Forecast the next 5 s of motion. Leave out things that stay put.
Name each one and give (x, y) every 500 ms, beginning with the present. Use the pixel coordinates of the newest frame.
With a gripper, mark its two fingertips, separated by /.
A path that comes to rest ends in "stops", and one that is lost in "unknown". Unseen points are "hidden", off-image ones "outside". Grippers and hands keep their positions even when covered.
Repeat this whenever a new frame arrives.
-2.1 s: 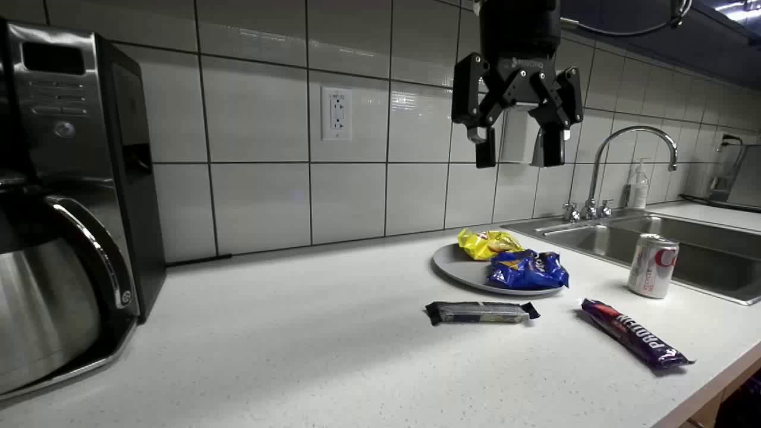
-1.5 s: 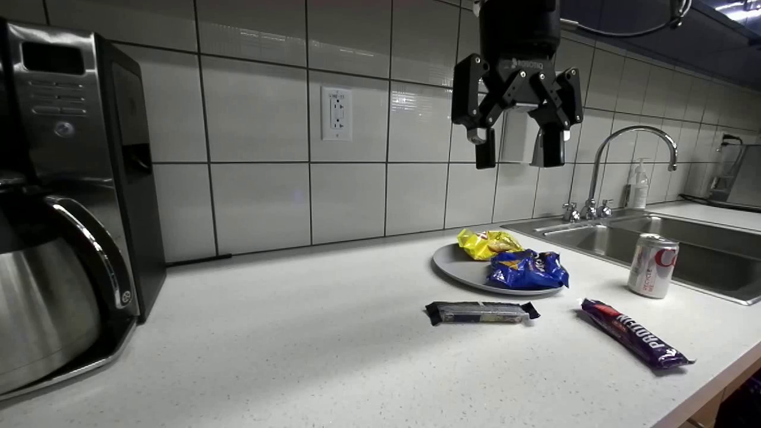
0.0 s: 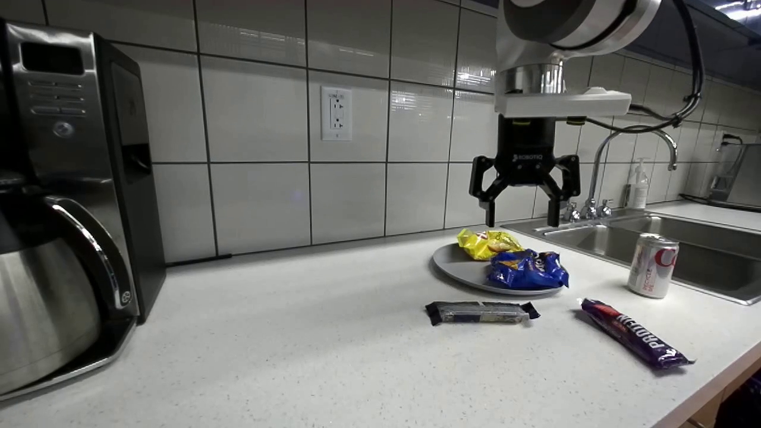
gripper: (550, 226)/(493, 227) (559, 231)/(503, 231) (573, 235)/(517, 234) (572, 240)/(520, 241) (556, 246)/(507, 246) (540, 244)/(494, 244) (539, 249)/(492, 249) (539, 254)/(492, 255) (539, 257)/(492, 257) (529, 261)/(501, 261) (515, 257)/(514, 257)

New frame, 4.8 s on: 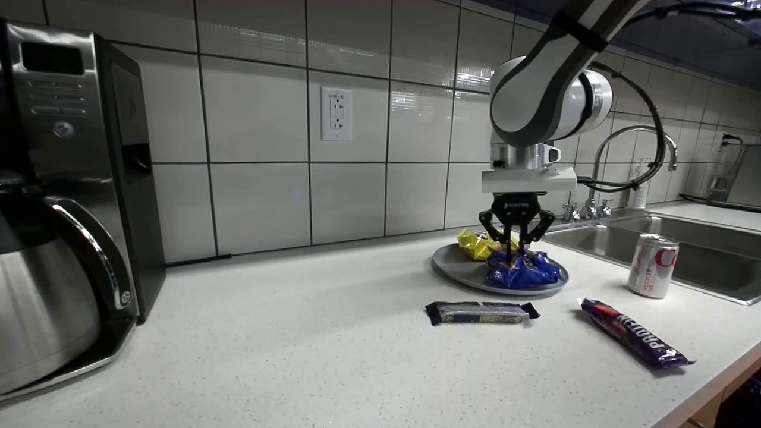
blue snack bag: (523, 270) (518, 263) (499, 251) (476, 238) (440, 242) (413, 252) (402, 258) (401, 268) (398, 272) stops
gripper: (520, 261)/(509, 261) (516, 254)/(515, 254) (503, 241)/(503, 241) (470, 227)/(469, 227) (432, 229)/(432, 229) (406, 242)/(406, 242) (396, 248)/(396, 247) (396, 258)/(395, 258) (406, 250)/(380, 250) (418, 214)/(371, 211) (424, 207)/(376, 205)

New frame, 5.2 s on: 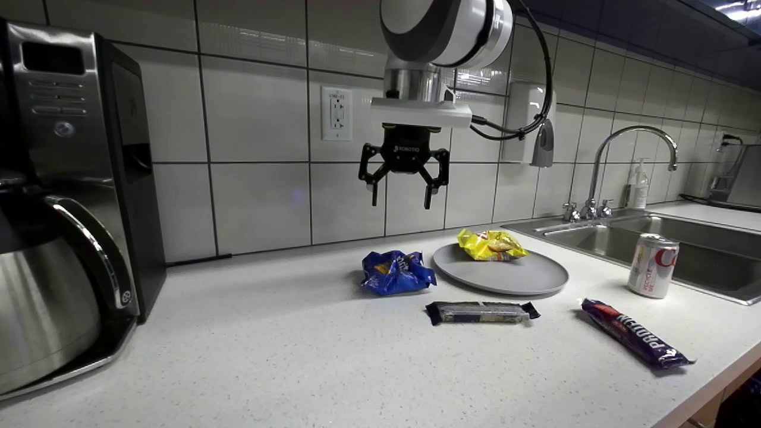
gripper: (424, 207)/(377, 205) (424, 207)/(377, 206) (424, 208)/(377, 207) (439, 209)/(392, 206) (455, 213)/(414, 206) (468, 214)/(437, 203) (481, 215)/(459, 202) (496, 218)/(480, 205) (504, 227)/(489, 214) (512, 239)/(498, 225) (514, 243)/(499, 230)

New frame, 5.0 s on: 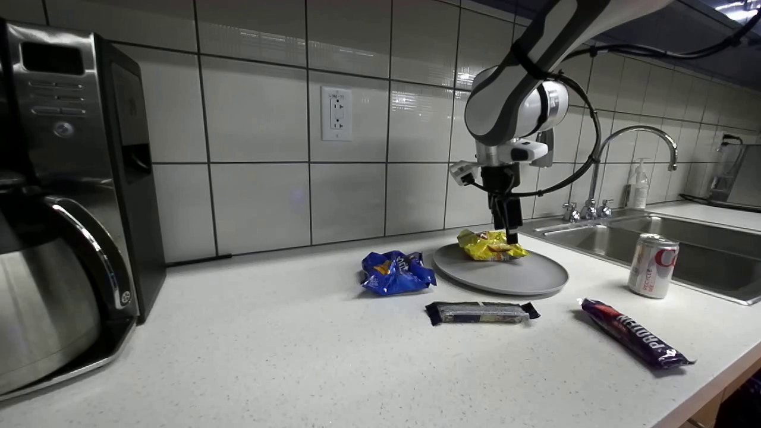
yellow snack bag: (490, 245) (490, 245) (490, 245) (491, 245) (491, 244) (491, 244) (504, 236) (517, 228) (530, 220) (547, 225) (561, 228)
gripper: (514, 243)/(499, 230) (513, 246)/(498, 233) (509, 246)/(495, 233) (504, 247)/(498, 241) (501, 244)/(501, 244) (500, 243)/(500, 243) (503, 230)/(503, 230) (522, 220)/(521, 220) (541, 219)/(541, 219) (557, 224)/(557, 224) (571, 228)/(571, 227)

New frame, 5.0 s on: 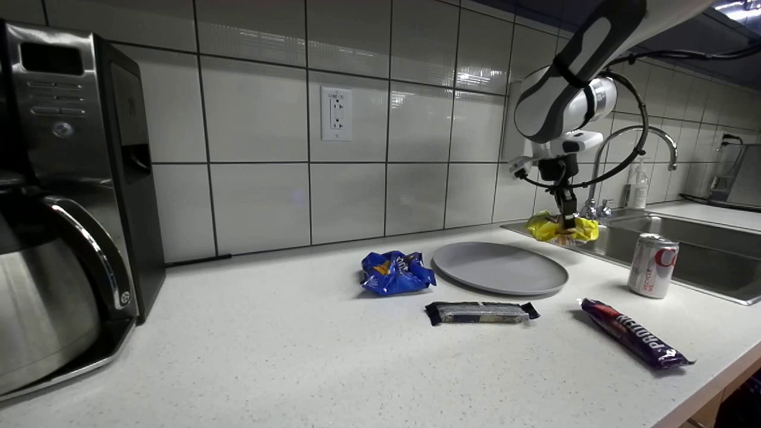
yellow snack bag: (561, 228) (562, 231) (560, 236) (561, 241) (563, 245) stops
gripper: (571, 228)/(571, 227) (571, 230)/(571, 230) (569, 235)/(569, 234) (570, 239)/(570, 239) (573, 243)/(569, 239) (568, 230)/(556, 218) (550, 199)/(533, 186) (544, 197)/(524, 185) (543, 199)/(523, 187) (530, 205)/(510, 192) (524, 208)/(504, 194)

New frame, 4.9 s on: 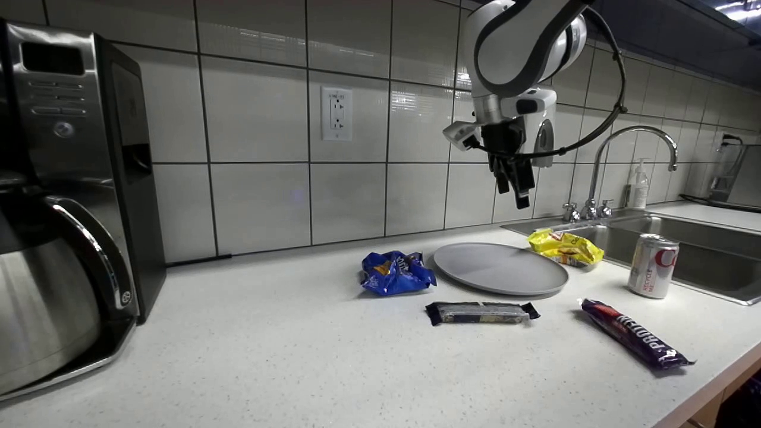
gripper: (524, 207)/(504, 193) (520, 217)/(497, 201) (507, 241)/(481, 222) (499, 255)/(470, 234) (493, 268)/(460, 245) (503, 277)/(466, 252) (506, 278)/(469, 253) (506, 279)/(468, 253) (504, 291)/(467, 263) (509, 306)/(472, 276) (513, 319)/(476, 287)

